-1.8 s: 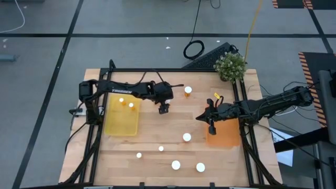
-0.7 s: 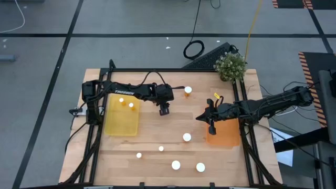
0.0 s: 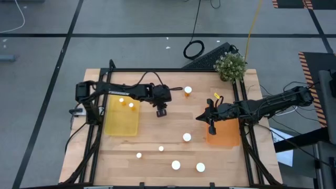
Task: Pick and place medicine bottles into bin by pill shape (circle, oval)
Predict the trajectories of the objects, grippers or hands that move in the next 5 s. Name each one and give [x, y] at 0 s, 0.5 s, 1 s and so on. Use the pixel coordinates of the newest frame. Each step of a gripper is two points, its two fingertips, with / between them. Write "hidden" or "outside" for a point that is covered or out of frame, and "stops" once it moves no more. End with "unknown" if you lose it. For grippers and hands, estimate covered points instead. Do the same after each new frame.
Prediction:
robot's left gripper: [166, 102]/[167, 106] [156, 103]/[157, 108] [140, 105]/[141, 109] [129, 107]/[131, 111] [120, 107]/[122, 110] [120, 107]/[122, 110] [120, 105]/[123, 109] [122, 105]/[125, 109] [124, 102]/[127, 106] [130, 99]/[133, 103] [136, 99]/[139, 104]
robot's right gripper: [196, 118]/[196, 118] [196, 119]/[196, 119] [196, 118]/[196, 118] [196, 118]/[196, 118] [196, 118]/[196, 118] [196, 118]/[196, 118] [196, 118]/[196, 118] [196, 118]/[196, 118] [196, 118]/[196, 118] [195, 117]/[195, 117] [191, 103]/[191, 102]

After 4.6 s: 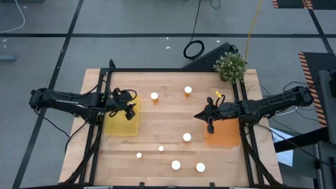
large amber bottle with white cap: [154, 98] [154, 98] [154, 98] [154, 98] [154, 98] [154, 98] [154, 98] [154, 98] [154, 98] [155, 98] [163, 98]
robot's right gripper: [194, 116]/[194, 116] [185, 100]/[186, 99] [159, 98]/[160, 94] [152, 98]/[153, 91] [151, 98]/[153, 89] [151, 99]/[153, 90] [150, 97]/[152, 88] [151, 98]/[153, 90] [152, 99]/[154, 93] [153, 99]/[154, 93] [159, 101]/[161, 94]

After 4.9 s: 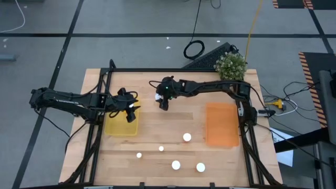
large amber bottle with white cap: [159, 98] [174, 98] [198, 100] [208, 106] [212, 110] [212, 110] [212, 112] [214, 113] stops
robot's right gripper: [156, 100]/[158, 94] [172, 101]/[174, 94] [194, 101]/[197, 95] [205, 107]/[207, 100] [209, 112]/[211, 105] [210, 112]/[212, 106] [209, 113]/[212, 107] [211, 114]/[213, 109] [209, 115]/[213, 107] [206, 107]/[211, 99] [198, 98]/[203, 90]

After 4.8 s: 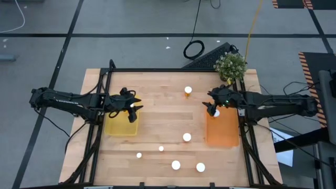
robot's right gripper: [202, 102]/[207, 94] [191, 92]/[196, 83] [186, 89]/[191, 80] [186, 90]/[192, 81] [185, 91]/[191, 82] [185, 91]/[191, 82] [185, 93]/[191, 84] stops

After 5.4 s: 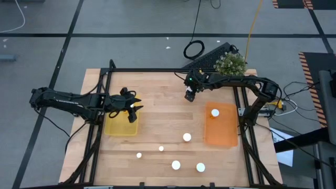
robot's right gripper: [186, 92]/[190, 86] [186, 91]/[189, 86] [186, 92]/[189, 88] [187, 92]/[190, 88] [186, 93]/[192, 84] [187, 95]/[192, 86] [187, 97]/[190, 88] [183, 96]/[183, 86] [180, 94]/[179, 84] [183, 96]/[182, 86] [184, 95]/[182, 85]

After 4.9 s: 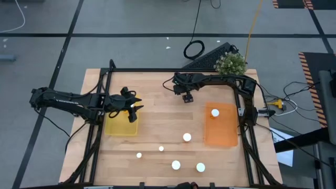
robot's left gripper: [142, 100]/[144, 106] [142, 100]/[144, 106] [142, 100]/[143, 106] [142, 100]/[143, 106] [142, 100]/[144, 106] [143, 100]/[144, 105] [147, 99]/[148, 105] [158, 100]/[160, 106] [167, 96]/[170, 108] [174, 96]/[177, 109] [177, 97]/[180, 109]
robot's right gripper: [184, 95]/[182, 85] [185, 94]/[183, 85] [184, 94]/[182, 88] [185, 96]/[183, 89] [184, 96]/[184, 89] [179, 100]/[180, 93] [179, 101]/[179, 94] [181, 97]/[182, 91] [181, 99]/[181, 92] stops

